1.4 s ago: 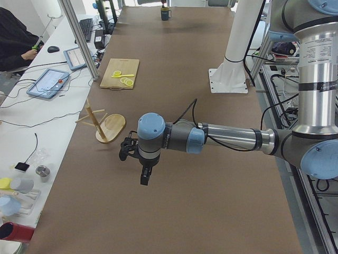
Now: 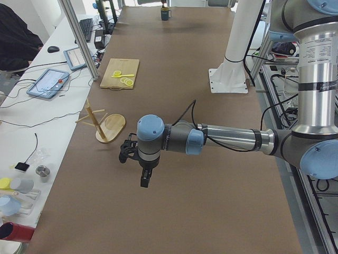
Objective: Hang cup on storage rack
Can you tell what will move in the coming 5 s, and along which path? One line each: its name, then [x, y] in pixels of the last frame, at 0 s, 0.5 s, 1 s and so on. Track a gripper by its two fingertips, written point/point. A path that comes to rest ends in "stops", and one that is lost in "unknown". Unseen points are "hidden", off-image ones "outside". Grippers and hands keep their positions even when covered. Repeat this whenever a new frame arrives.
robot's left gripper: [146, 184]/[151, 165] [145, 182]/[150, 163] [145, 181]/[150, 163] [144, 180]/[149, 161] [143, 179]/[149, 160] stops

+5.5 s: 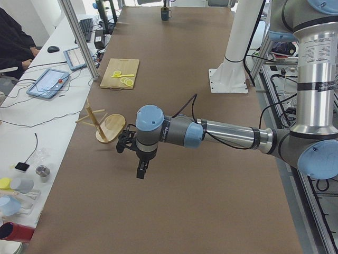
dark teal mug with yellow interior: [165, 14] [165, 13] [162, 12] [155, 8] [149, 7] [150, 23] [152, 38] [153, 51] [155, 63] [156, 69] [157, 73]
robot's right gripper: [165, 11]/[166, 7] [166, 12]/[166, 11] [163, 11]/[163, 10] [156, 5]/[156, 5] [149, 3]/[149, 3] [148, 16]/[148, 15] [153, 38]/[153, 38] [157, 52]/[157, 52] [157, 61]/[157, 60] [158, 67]/[158, 67] [159, 70]/[160, 69]

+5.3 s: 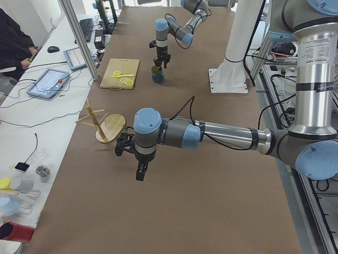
robot's left gripper: [141, 178]/[146, 159] [133, 164]/[140, 146] [127, 135]/[135, 119] [129, 100]/[139, 88] [134, 86]/[144, 77] [145, 81]/[153, 74] [158, 82]/[166, 75] [165, 80]/[173, 74] [162, 78]/[169, 72] [159, 80]/[167, 74] [160, 81]/[164, 77]
robot's right gripper: [159, 71]/[163, 70] [154, 66]/[163, 63] [152, 49]/[161, 48] [150, 40]/[158, 38] [148, 36]/[155, 33] [146, 31]/[153, 28] stops

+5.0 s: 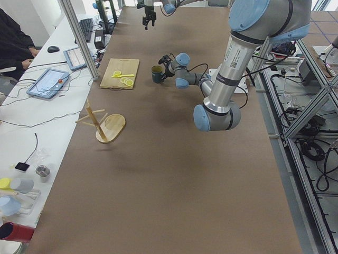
dark teal mug with yellow interior: [157, 74] [157, 74] [144, 69] [129, 65] [114, 64] [101, 70] [87, 76] [86, 79] [87, 82] [88, 84] [89, 88]
robot's left gripper: [160, 81]/[164, 77] [161, 79]/[163, 77] [155, 73]/[157, 71] [138, 66]/[140, 63] [123, 69]/[124, 66] [106, 73]/[105, 70] [97, 75]/[96, 72] [96, 74]/[94, 71] [95, 74]/[93, 72] [95, 77]/[92, 75] [96, 82]/[93, 80]

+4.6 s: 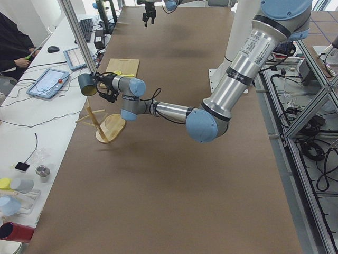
dark teal mug with yellow interior: [88, 85] [89, 89] [91, 93] [92, 97] [94, 100] [93, 103] [90, 105] stops
robot's left gripper: [95, 78]/[92, 76] [96, 82]/[94, 80] [97, 85]/[94, 84] [98, 89]/[95, 88] [100, 95]/[97, 94] [101, 96]/[97, 95] [106, 97]/[94, 95] [106, 94]/[93, 91] [101, 88]/[86, 83] [104, 94]/[94, 80] [109, 120]/[108, 100]
robot's right gripper: [146, 28]/[152, 25] [146, 29]/[152, 26] [146, 29]/[152, 26] [146, 30]/[152, 27] [147, 30]/[153, 27] [147, 30]/[153, 27] [147, 30]/[153, 27] [147, 30]/[153, 27] [147, 31]/[153, 27] [147, 26]/[152, 23] [150, 19]/[152, 15]

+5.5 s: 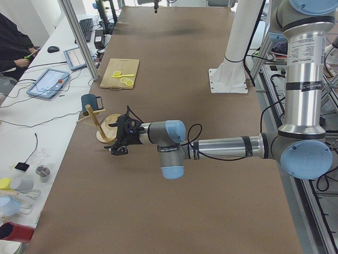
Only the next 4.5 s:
robot's left gripper: [105, 144]/[109, 124] [115, 170]/[119, 151] [132, 192]/[136, 174] [144, 192]/[148, 175] [144, 178]/[147, 161] [145, 166]/[147, 148] [144, 167]/[148, 150] [147, 178]/[150, 160] stops
robot's right gripper: [155, 14]/[157, 10] [161, 12]/[162, 8] [163, 10]/[165, 7] [165, 10]/[166, 6] [164, 7]/[166, 4] [164, 7]/[166, 3] stops

